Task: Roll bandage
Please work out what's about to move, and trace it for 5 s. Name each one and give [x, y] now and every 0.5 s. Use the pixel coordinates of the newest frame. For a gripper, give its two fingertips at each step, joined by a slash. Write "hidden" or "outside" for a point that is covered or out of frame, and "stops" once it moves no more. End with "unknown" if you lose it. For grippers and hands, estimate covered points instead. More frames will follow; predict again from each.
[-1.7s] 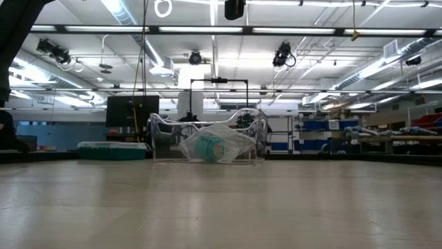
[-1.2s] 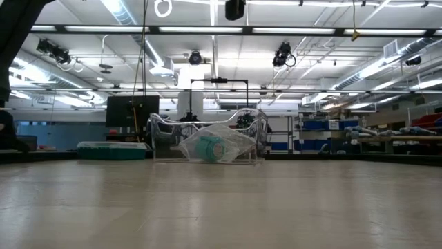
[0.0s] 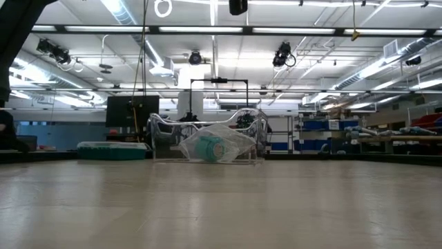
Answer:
blue bandage roll: hidden hidden hidden hidden [166, 38] [143, 94] [133, 127] [128, 139] [123, 136] [137, 122] [144, 116]
robot's left gripper: outside outside outside outside [168, 39]/[168, 37] [137, 98]/[136, 97] [139, 125]/[138, 125] [129, 138]/[124, 138] [122, 131]/[112, 130] [141, 114]/[134, 110] [147, 113]/[147, 109]

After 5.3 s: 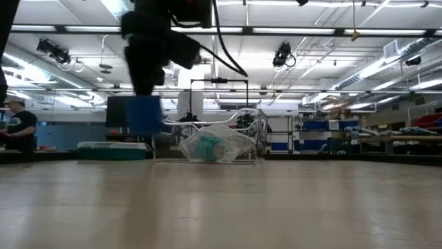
blue bandage roll: [144, 116] [147, 106] [147, 115] [150, 109] [162, 101] [150, 112] [166, 148] [172, 151] [178, 152] stops
robot's left gripper: [143, 112]/[142, 108] [142, 107]/[141, 100] [140, 117]/[139, 108] [155, 112]/[146, 106] [166, 99]/[156, 91] [149, 98]/[144, 95] [144, 100]/[139, 95] [177, 98]/[176, 95] [219, 43]/[221, 38] [214, 78]/[217, 74] [212, 109]/[218, 103]
robot's right gripper: outside outside outside outside outside outside outside outside outside outside/[268, 5] outside/[269, 5]

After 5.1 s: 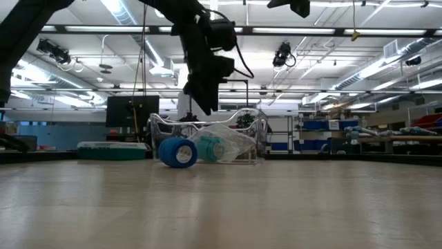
teal bandage roll in clear wrapper: [216, 145] [217, 145] [216, 145] [215, 145] [215, 145] [215, 145] [215, 145] [215, 145] [215, 146] [216, 146] [223, 122]
robot's left gripper: [210, 115]/[216, 111] [212, 125]/[215, 125] [222, 106]/[222, 106] [228, 75]/[229, 74] [208, 131]/[215, 129] [220, 131]/[221, 131] [233, 95]/[234, 95] [226, 114]/[229, 112] [219, 123]/[216, 124] [212, 135]/[210, 138] [216, 133]/[216, 133]
robot's right gripper: outside/[269, 5] outside/[269, 6] outside/[273, 5] outside/[282, 2] stops

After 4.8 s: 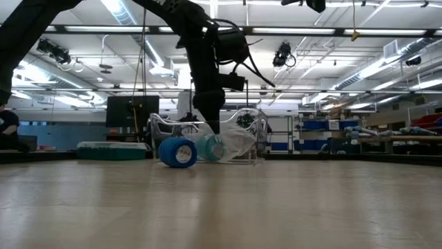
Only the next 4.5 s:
teal bandage roll in clear wrapper: [218, 143] [231, 90] [247, 28] [264, 1] hidden hidden hidden hidden hidden hidden
robot's left gripper: [217, 134]/[217, 134] [221, 99]/[221, 99] [240, 19]/[240, 19] outside outside outside outside outside outside outside
robot's right gripper: outside/[282, 3] outside/[287, 1] outside/[298, 1] [299, 3]/[298, 16] outside outside outside outside outside outside

